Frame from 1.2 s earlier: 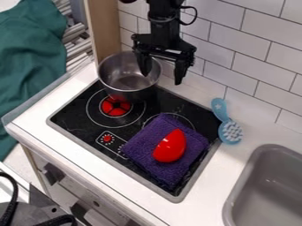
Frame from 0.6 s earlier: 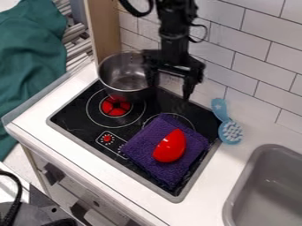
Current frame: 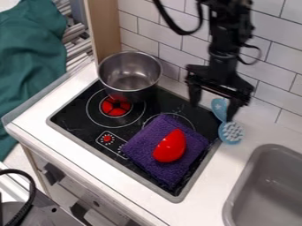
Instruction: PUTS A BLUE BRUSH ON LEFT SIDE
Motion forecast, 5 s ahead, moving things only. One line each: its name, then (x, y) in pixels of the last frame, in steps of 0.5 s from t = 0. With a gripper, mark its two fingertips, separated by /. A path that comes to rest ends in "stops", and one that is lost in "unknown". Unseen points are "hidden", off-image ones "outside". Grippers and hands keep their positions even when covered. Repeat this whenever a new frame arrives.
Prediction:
blue brush with white bristles: (226, 122) (226, 122) (226, 121) (226, 119) (220, 111) (197, 89) (142, 67) (105, 78) (68, 90) (73, 94) (77, 100)
black robot gripper: (194, 109)/(228, 121) (208, 117)/(243, 129) (205, 122)/(240, 134) (210, 127)/(237, 136) (208, 124)/(229, 131) (184, 101)/(204, 109) (130, 80)/(149, 87) (96, 93)/(109, 102) (61, 105)/(69, 116) (64, 109)/(72, 119) (66, 109)/(78, 126)

